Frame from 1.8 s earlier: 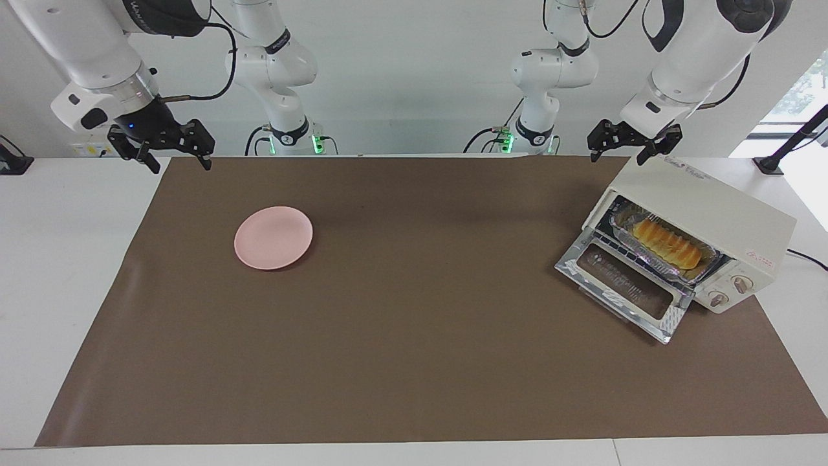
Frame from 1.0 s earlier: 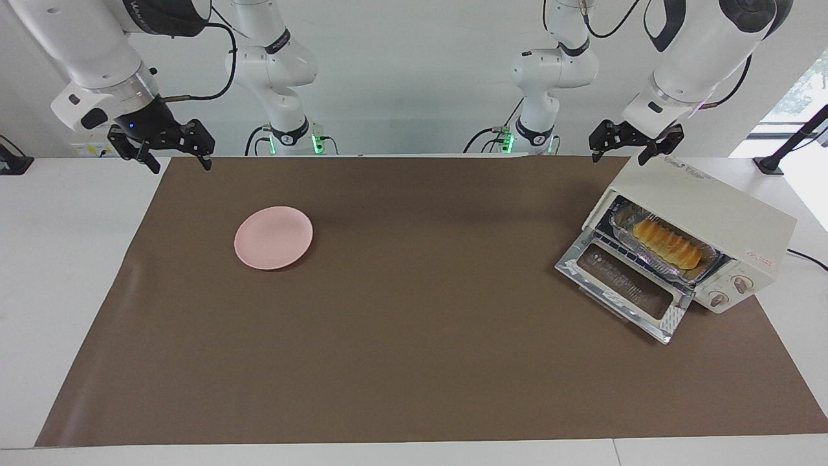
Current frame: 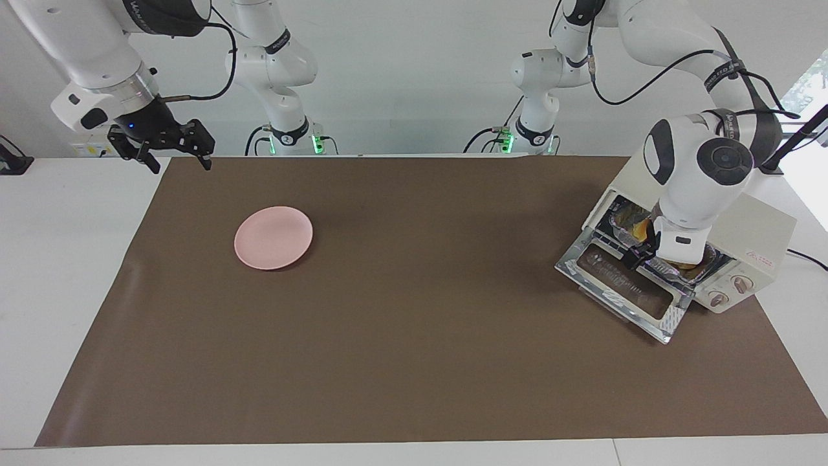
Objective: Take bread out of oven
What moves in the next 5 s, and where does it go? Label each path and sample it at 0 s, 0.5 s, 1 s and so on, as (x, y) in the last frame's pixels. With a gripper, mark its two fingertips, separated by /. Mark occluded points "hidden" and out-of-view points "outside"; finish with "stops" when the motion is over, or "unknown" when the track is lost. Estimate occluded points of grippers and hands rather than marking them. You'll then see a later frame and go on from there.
foil tray: (662, 242) (662, 242) (661, 250) (633, 259) (556, 270) (477, 279) (463, 276) stops
yellow ridged bread: (666, 243) (666, 243) (665, 252) (638, 265) (559, 276) (477, 283) (465, 282) stops
robot's left gripper: (635, 267)/(669, 248) (626, 272)/(658, 254) (627, 271)/(645, 261) (622, 274)/(622, 274) (525, 280)/(525, 280) (444, 284)/(445, 284) (435, 282)/(437, 282) (431, 283)/(460, 281) (534, 248)/(574, 238) (605, 172)/(648, 164) (612, 164)/(654, 157)
robot's right gripper: (159, 169)/(206, 166) (159, 169)/(206, 166) (159, 169)/(206, 166) (159, 169)/(206, 166) (159, 169)/(206, 166) (159, 169)/(206, 166) (159, 169)/(206, 166) (159, 169)/(206, 166) (170, 161)/(216, 157) (255, 183)/(299, 180) (352, 233)/(392, 232)

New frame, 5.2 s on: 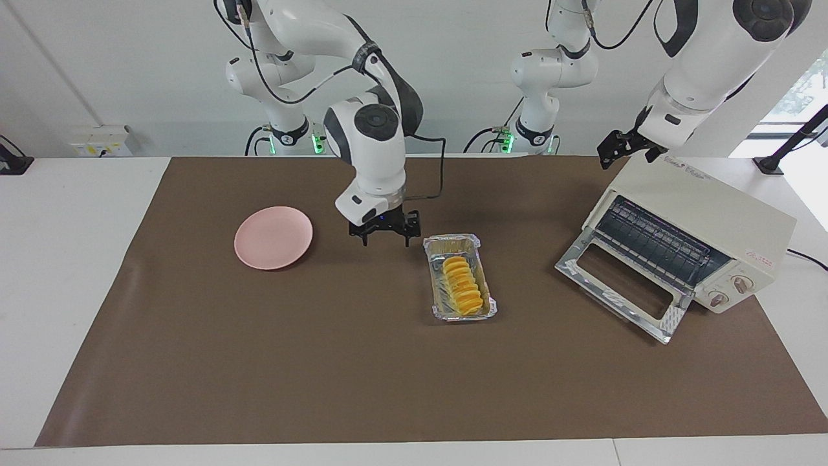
foil tray: (459, 277) (459, 277) (453, 278) (440, 281) (412, 288) (327, 318) (288, 342) (280, 345) stops
yellow ridged bread: (462, 285) (462, 285) (457, 285) (444, 287) (415, 296) (333, 326) (297, 350) (289, 352) stops
robot's right gripper: (368, 244)/(406, 245) (398, 275)/(434, 279) (405, 283)/(429, 285) (417, 285)/(418, 285) (383, 289)/(384, 289) (286, 324)/(287, 324) (257, 349)/(258, 349) (248, 353)/(249, 353) (229, 351)/(256, 347) (236, 345)/(280, 337) (256, 350)/(298, 341)

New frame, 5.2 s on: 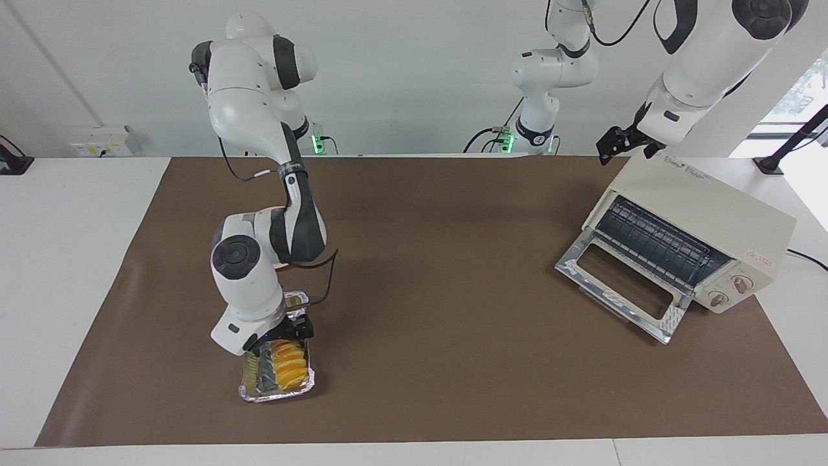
yellow ridged bread: (287, 353) (284, 357) (275, 351) (267, 315) (262, 264) (275, 242) (282, 243) stops
robot's right gripper: (258, 353)/(299, 345) (270, 353)/(289, 349) (270, 345)/(275, 344) (264, 315)/(268, 314) (257, 253)/(261, 252) (275, 239)/(279, 239) (279, 243)/(285, 242) (255, 234)/(289, 230) (217, 216)/(261, 212) (180, 176)/(229, 169) (173, 180)/(221, 172)

